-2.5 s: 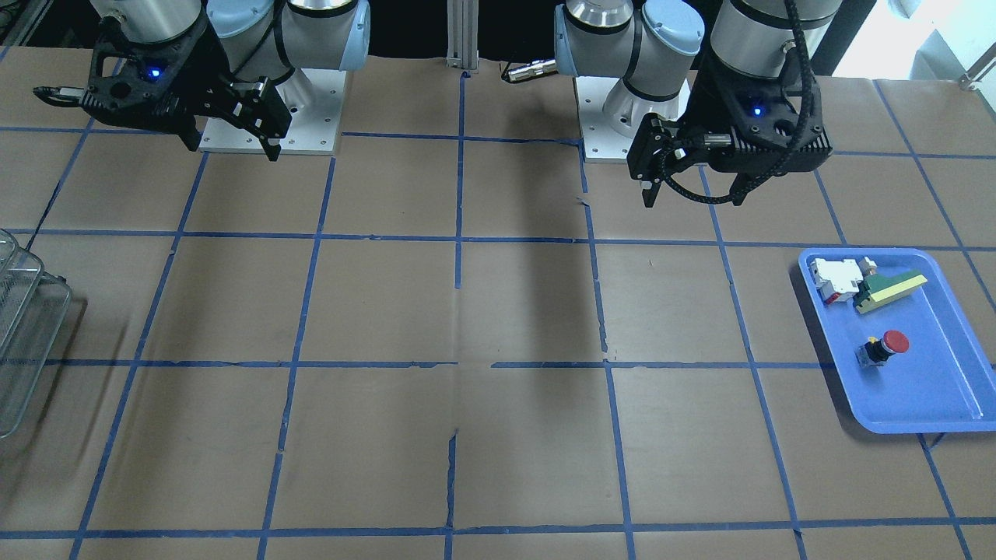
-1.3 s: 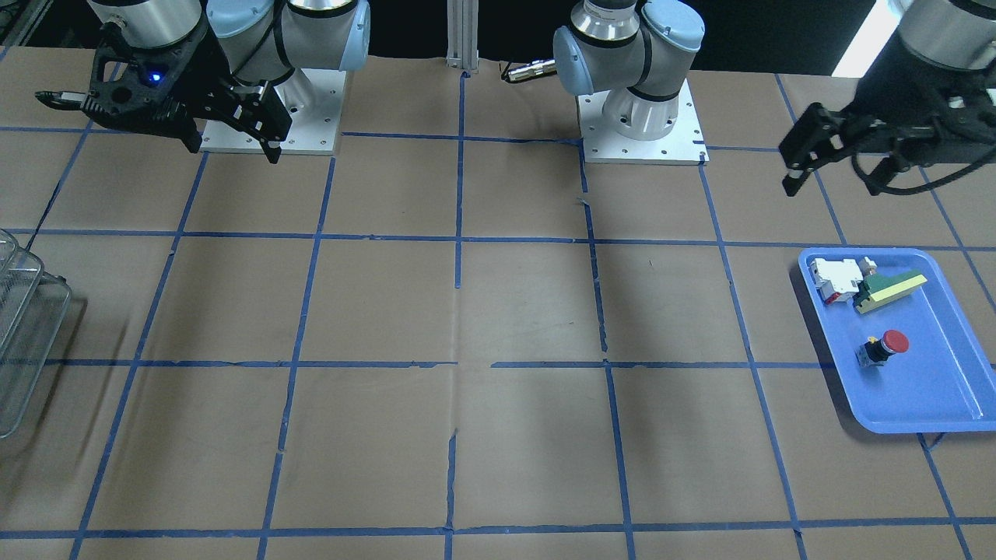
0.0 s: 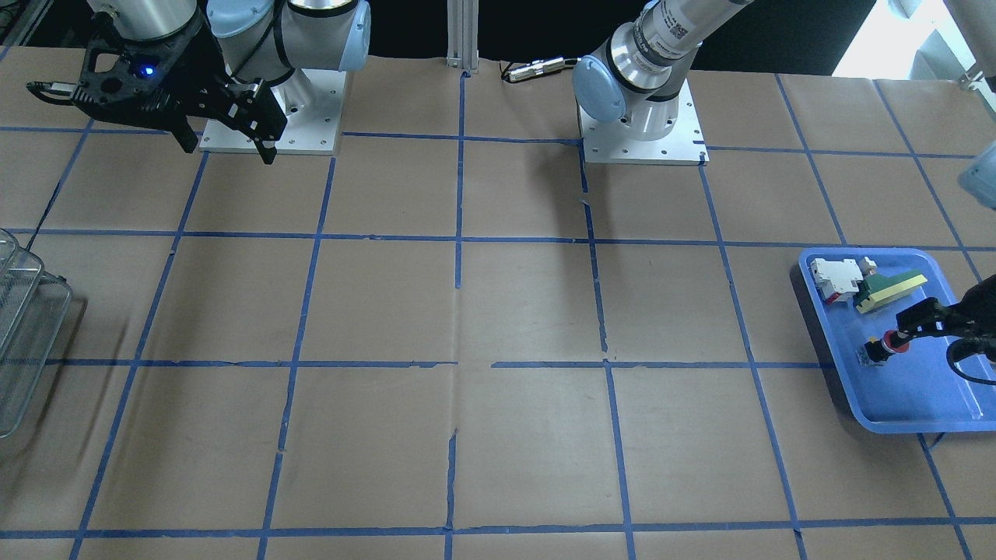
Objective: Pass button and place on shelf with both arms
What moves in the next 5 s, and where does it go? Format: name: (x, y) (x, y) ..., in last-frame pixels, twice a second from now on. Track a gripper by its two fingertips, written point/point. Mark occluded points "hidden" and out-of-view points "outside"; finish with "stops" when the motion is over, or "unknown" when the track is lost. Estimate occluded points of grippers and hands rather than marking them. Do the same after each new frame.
red push button: (884, 347) (884, 347) (884, 347) (884, 347) (884, 347) (887, 344) (892, 339) (821, 309) (732, 273) (649, 240) (585, 214)
robot's left gripper: (950, 355)/(895, 342) (925, 356)/(873, 346) (912, 350)/(862, 342) (914, 352)/(867, 345) (898, 346)/(872, 343) (897, 345)/(875, 341) (902, 332)/(879, 329) (851, 300)/(828, 292) (747, 260)/(726, 250) (650, 236)/(635, 222) (568, 202)/(557, 184)
robot's right gripper: (270, 161)/(198, 151) (275, 143)/(205, 131) (296, 148)/(242, 124) (343, 162)/(300, 138) (361, 166)/(323, 143) (375, 155)/(342, 134) (395, 141)/(367, 122) (400, 133)/(378, 108) (367, 145)/(362, 105) (357, 159)/(365, 115) (359, 185)/(374, 138)

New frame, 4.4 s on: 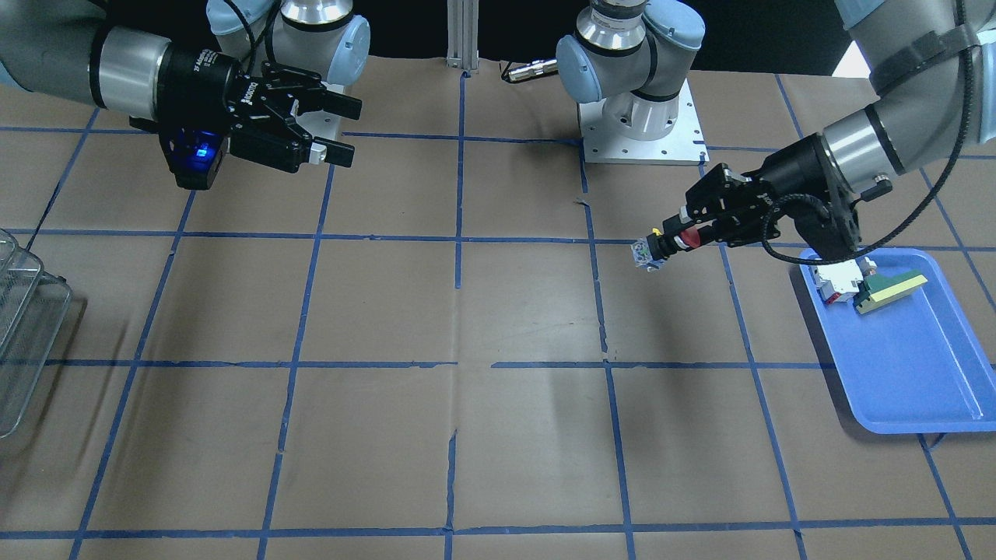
red push button: (666, 247) (602, 221) (538, 195) (484, 171) (473, 153) stops
robot's left gripper: (678, 244)/(662, 231) (585, 210)/(574, 193) (530, 188)/(520, 167) (496, 174)/(484, 151) (487, 156)/(476, 129) stops
robot's right gripper: (356, 156)/(363, 113) (359, 178)/(373, 132) (361, 203)/(378, 151) (370, 216)/(387, 158) (387, 211)/(402, 150) (404, 203)/(417, 140) (420, 195)/(429, 131) (430, 193)/(438, 128) (450, 187)/(454, 122) (452, 186)/(455, 122) (459, 176)/(461, 131)

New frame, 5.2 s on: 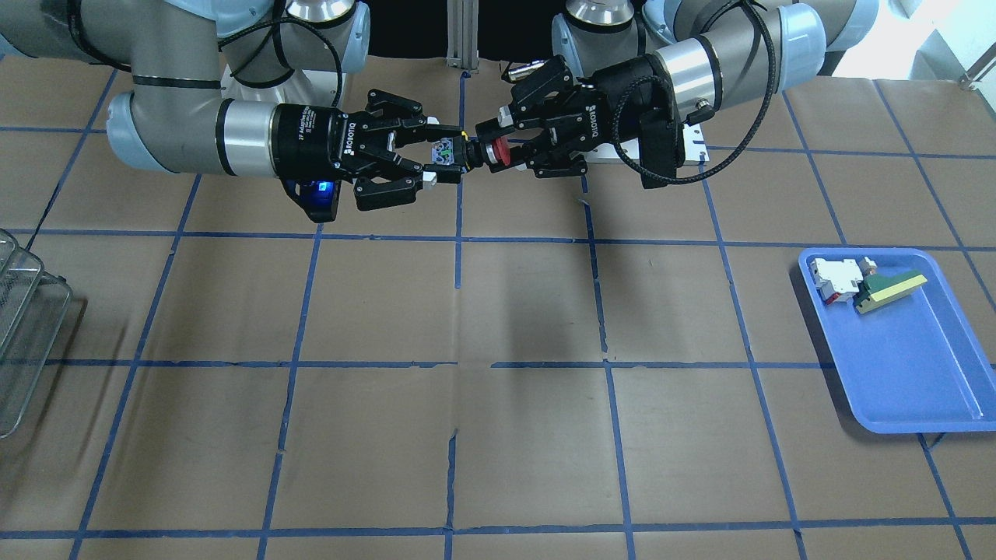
red push button: (468, 152) (470, 151) (468, 151) (428, 159) (344, 176) (260, 193) (207, 204) hidden hidden hidden hidden
robot's left gripper: (485, 163)/(475, 136) (485, 163)/(475, 136) (489, 168)/(475, 132) (501, 177)/(480, 120) (510, 183)/(487, 125) (553, 221)/(524, 180) (638, 227)/(601, 206) (701, 210)/(641, 206) (737, 186)/(663, 190) (747, 191)/(669, 188) (752, 187)/(673, 181)
robot's right gripper: (462, 172)/(463, 137) (463, 169)/(464, 141) (462, 170)/(463, 141) (441, 178)/(443, 150) (372, 193)/(371, 167) (286, 219)/(277, 197) (160, 210)/(141, 194) (26, 210)/(1, 198) outside outside outside

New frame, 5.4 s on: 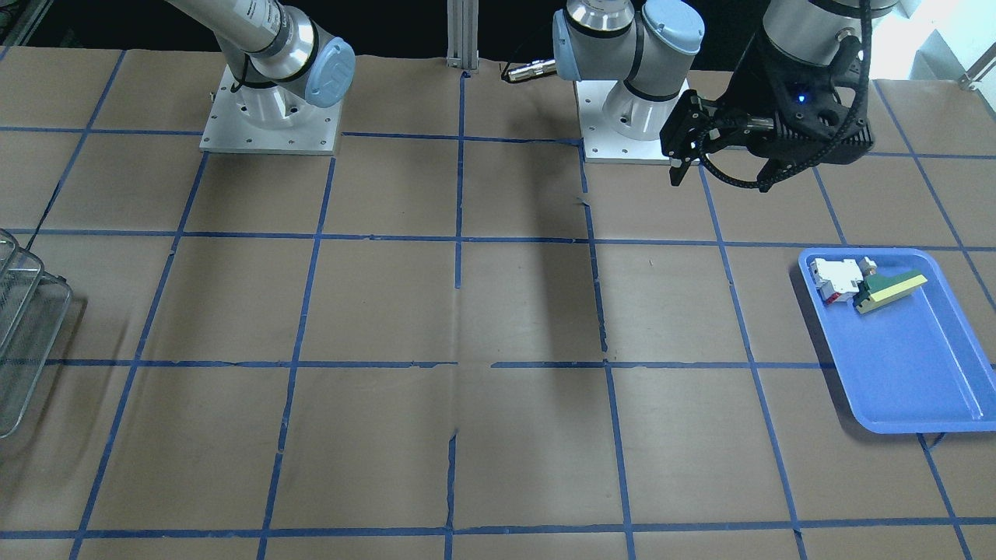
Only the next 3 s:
robot's right gripper: outside outside (100, 225)/(13, 210) (260, 190)/(181, 176) (293, 169)/(219, 160) stops

